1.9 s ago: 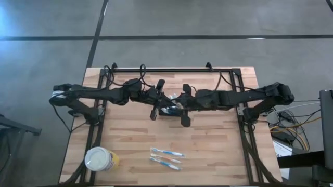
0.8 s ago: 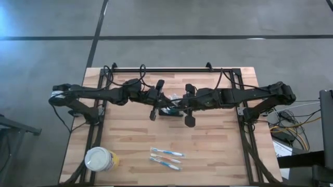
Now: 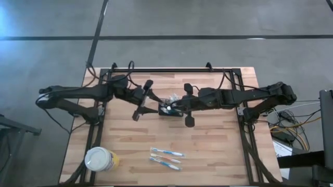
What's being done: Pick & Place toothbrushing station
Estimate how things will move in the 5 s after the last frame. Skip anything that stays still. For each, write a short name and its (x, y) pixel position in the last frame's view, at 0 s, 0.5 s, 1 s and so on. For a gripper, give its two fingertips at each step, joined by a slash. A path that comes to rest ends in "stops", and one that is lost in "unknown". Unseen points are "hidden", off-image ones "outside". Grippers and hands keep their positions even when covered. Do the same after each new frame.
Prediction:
wrapped light blue toothbrush: (170, 103) (182, 100) (185, 97) (182, 98) (181, 100) stops
robot's left gripper: (161, 99)/(157, 109) (142, 98)/(141, 105) (135, 104)/(135, 104) (135, 104)/(135, 105) (136, 106)/(136, 106) (136, 105)/(136, 106) (136, 105)/(136, 105) (136, 105)/(136, 105) (131, 105)/(131, 106) stops
robot's right gripper: (172, 107)/(172, 106) (180, 100)/(180, 100) (183, 92)/(183, 92) (179, 92)/(179, 92) (177, 97)/(177, 96) (177, 99)/(178, 98) (176, 101)/(178, 97) (177, 100)/(181, 93) (199, 107)/(199, 103) (211, 105)/(211, 105) (215, 104)/(215, 104)

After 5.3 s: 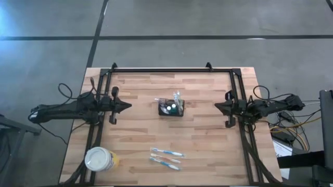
wrapped blue toothbrush: (168, 152) (168, 152) (168, 152) (168, 152) (168, 152) (168, 152) (168, 152) (169, 150) (168, 139) (167, 128) (163, 119)
robot's left gripper: (132, 106)/(132, 106) (133, 104)/(133, 104) (133, 104)/(133, 105) (133, 104)/(133, 105) (133, 105)/(133, 105) (133, 104)/(133, 105) (133, 104)/(133, 105) (133, 104)/(133, 105) (133, 106)/(133, 106) (134, 106)/(134, 107) (139, 102)/(139, 107)
robot's right gripper: (215, 105)/(215, 105) (213, 105)/(213, 105) (202, 108)/(202, 108) (177, 126)/(177, 126) (166, 150)/(167, 147) (166, 157)/(167, 149) (168, 154)/(169, 149) (169, 152)/(169, 149) (167, 141)/(167, 141) (169, 124)/(169, 124) (165, 114)/(165, 114)

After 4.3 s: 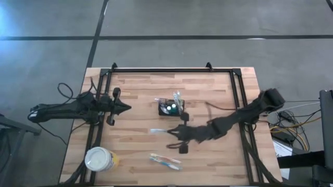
wrapped blue toothbrush: (168, 131) (164, 122) (161, 113) (158, 106) (156, 106) (146, 107) (133, 105) (129, 106) (134, 106) (154, 108) (162, 106)
robot's left gripper: (132, 107)/(132, 108) (137, 103)/(137, 106) (145, 98)/(144, 107) (151, 96)/(150, 105) (152, 101)/(151, 106) (147, 104)/(147, 104) (131, 101)/(131, 101) (126, 104)/(126, 105) (134, 106)/(134, 107) (151, 104)/(151, 104) (162, 102)/(162, 103)
robot's right gripper: (167, 132)/(167, 132) (167, 118)/(167, 118) (159, 107)/(159, 107) (156, 106)/(156, 106) (156, 105)/(156, 105) (160, 104)/(160, 103) (190, 102)/(190, 101) (220, 100)/(220, 100) (218, 100)/(218, 100) stops

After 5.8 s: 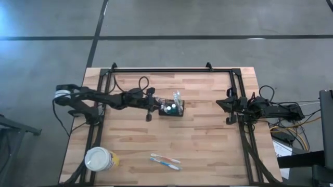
robot's left gripper: (166, 105)/(165, 106) (166, 105)/(166, 106) (165, 100)/(165, 106) (161, 96)/(161, 104) (147, 93)/(146, 103) (133, 100)/(133, 100) (130, 103)/(130, 103) (131, 103)/(131, 103) stops
robot's right gripper: (216, 102)/(216, 102) (216, 102)/(216, 102) (216, 102)/(216, 102) (216, 102)/(216, 102) (216, 102)/(216, 101) (216, 102)/(216, 102) (215, 102)/(215, 102) (207, 109)/(207, 109) (187, 125)/(187, 125) (173, 141)/(173, 141) (171, 159)/(171, 153)

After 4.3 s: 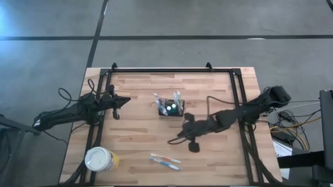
wrapped orange toothbrush: (165, 158) (165, 158) (165, 158) (165, 158) (165, 157) (168, 152) (180, 133) (198, 119) (220, 108) (210, 107) (199, 106)
robot's left gripper: (130, 99)/(131, 99) (131, 100)/(131, 100) (131, 101)/(131, 101) (131, 101)/(131, 101) (131, 101)/(131, 101) (131, 101)/(131, 101) (131, 102)/(131, 102) (131, 102)/(131, 102) (131, 101)/(131, 101) (132, 100)/(132, 100) (144, 97)/(144, 97)
robot's right gripper: (178, 136)/(178, 136) (168, 152)/(168, 149) (171, 165)/(170, 158) (171, 162)/(171, 155) (172, 159)/(172, 157) (171, 153)/(171, 152) (175, 135)/(175, 134) (202, 114)/(202, 114) (214, 109)/(214, 108) (213, 104)/(213, 104) (205, 104)/(206, 103)

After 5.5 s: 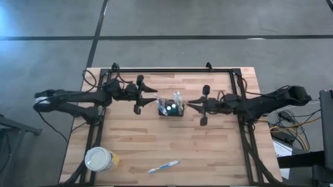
wrapped orange toothbrush: (189, 104) (171, 101) (165, 99) (163, 98) (151, 97) (138, 96) (122, 94) (122, 95) (123, 96) (132, 86) (158, 86)
robot's left gripper: (155, 90)/(154, 97) (161, 90)/(160, 98) (162, 91)/(161, 99) (162, 93)/(161, 98) (160, 96)/(160, 97) (141, 94)/(141, 95) (127, 93)/(127, 94) (125, 94)/(125, 95) (126, 95)/(126, 96) (134, 84)/(135, 85) (160, 86)/(160, 86)
robot's right gripper: (187, 103)/(187, 103) (171, 101)/(171, 100) (166, 99)/(166, 99) (164, 99)/(164, 99) (166, 100)/(166, 97) (183, 100)/(183, 93) (208, 98)/(208, 97) (219, 99)/(219, 99) (217, 100)/(217, 100) stops

